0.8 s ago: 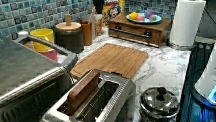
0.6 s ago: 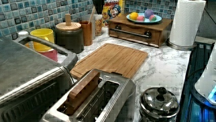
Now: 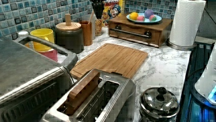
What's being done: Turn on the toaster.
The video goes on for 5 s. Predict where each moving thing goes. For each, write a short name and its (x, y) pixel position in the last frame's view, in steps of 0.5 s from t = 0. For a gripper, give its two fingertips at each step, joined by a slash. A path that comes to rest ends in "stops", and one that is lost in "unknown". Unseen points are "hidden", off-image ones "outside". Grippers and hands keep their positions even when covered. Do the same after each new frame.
black robot gripper: (99, 19)/(100, 18) (103, 29)/(104, 28) (108, 31)/(109, 30) (110, 34)/(111, 32) (112, 44)/(113, 43) (114, 57)/(115, 55) (114, 68)/(115, 66) (113, 64)/(114, 62) (117, 74)/(118, 72) (114, 76)/(115, 74) (112, 79)/(114, 77)

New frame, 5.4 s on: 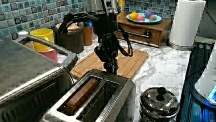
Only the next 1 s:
brown toy bread slice: (83, 99) (82, 102) (81, 104)
black robot gripper: (113, 83)/(114, 81) (112, 87)/(113, 85) (110, 90)/(111, 88)

